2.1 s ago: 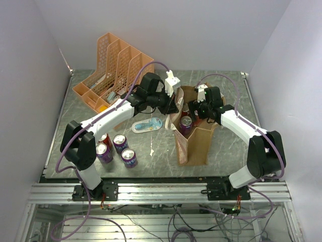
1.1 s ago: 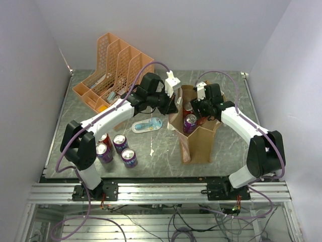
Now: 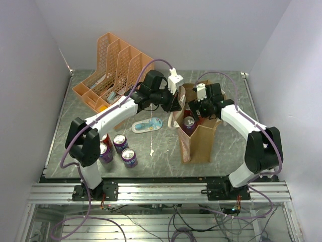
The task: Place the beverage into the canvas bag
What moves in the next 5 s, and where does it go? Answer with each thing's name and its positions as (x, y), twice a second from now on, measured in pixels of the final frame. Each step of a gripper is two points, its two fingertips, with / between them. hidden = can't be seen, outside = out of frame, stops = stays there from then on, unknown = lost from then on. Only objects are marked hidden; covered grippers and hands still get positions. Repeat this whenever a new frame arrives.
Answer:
left gripper: (180, 110)/(182, 106) (182, 110)/(183, 106) (183, 110)/(184, 106) (179, 112)/(185, 108) (159, 112)/(166, 106) (140, 112)/(147, 104) (123, 113)/(131, 104) (114, 116)/(121, 105) (102, 110)/(102, 97) (97, 107)/(96, 91) (96, 106)/(94, 89)
right gripper: (196, 120)/(203, 109) (196, 116)/(203, 106) (198, 112)/(203, 102) (201, 107)/(204, 96) (200, 103)/(205, 94) (199, 99)/(207, 92) (189, 100)/(199, 96) (163, 109)/(175, 112) (144, 129)/(158, 133) (136, 155)/(150, 155) (131, 163)/(146, 162)

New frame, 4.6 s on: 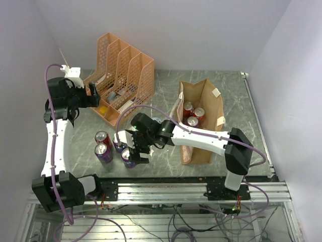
purple soda can: (129, 158) (129, 158) (129, 158) (129, 158) (130, 159) (138, 139) (152, 107) (173, 96) (187, 98) (201, 100) (208, 101)
left gripper: (96, 106)/(95, 90) (96, 106)/(93, 89) (95, 106)/(92, 88) (94, 106)/(91, 88) (93, 107)/(91, 88) (97, 108)/(97, 91) (107, 109)/(110, 96) (125, 107)/(132, 98) (149, 117)/(159, 110) (173, 128)/(186, 123) (183, 137)/(199, 135)
right gripper: (134, 162)/(148, 161) (130, 163)/(145, 162) (126, 164)/(142, 164) (123, 163)/(139, 164) (121, 161)/(137, 162) (131, 140)/(146, 143) (149, 108)/(161, 113) (169, 95)/(179, 102) (185, 98)/(190, 98) (202, 102)/(201, 95) (209, 103)/(206, 93)

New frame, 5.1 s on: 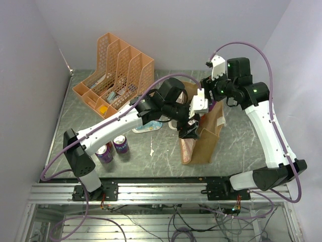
purple soda can: (209, 101) (209, 101) (207, 101) (202, 105) (199, 108) (198, 112) (200, 117) (202, 121) (205, 124) (205, 126) (203, 127)
left gripper: (183, 138)/(199, 137) (186, 141)/(201, 140) (188, 142)/(202, 141) (187, 142)/(200, 142) (187, 144)/(199, 145) (187, 146)/(198, 147) (187, 148)/(196, 149) (187, 148)/(193, 149) (186, 148)/(192, 149) stops
right gripper: (209, 103)/(206, 93) (210, 103)/(206, 93) (209, 104)/(205, 94) (205, 106)/(201, 96) (202, 109)/(199, 99) (202, 112)/(198, 102) (204, 116)/(199, 106) (206, 121)/(200, 112) (208, 124)/(202, 116) (208, 127)/(202, 119) (206, 129)/(200, 121)

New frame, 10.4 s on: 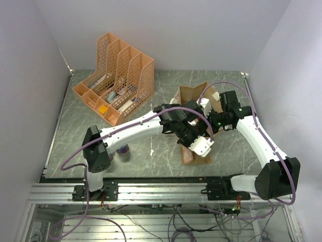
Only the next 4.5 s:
right gripper: (208, 135)/(203, 126) (207, 137)/(202, 128) (206, 139)/(201, 130) (205, 141)/(201, 132) stops

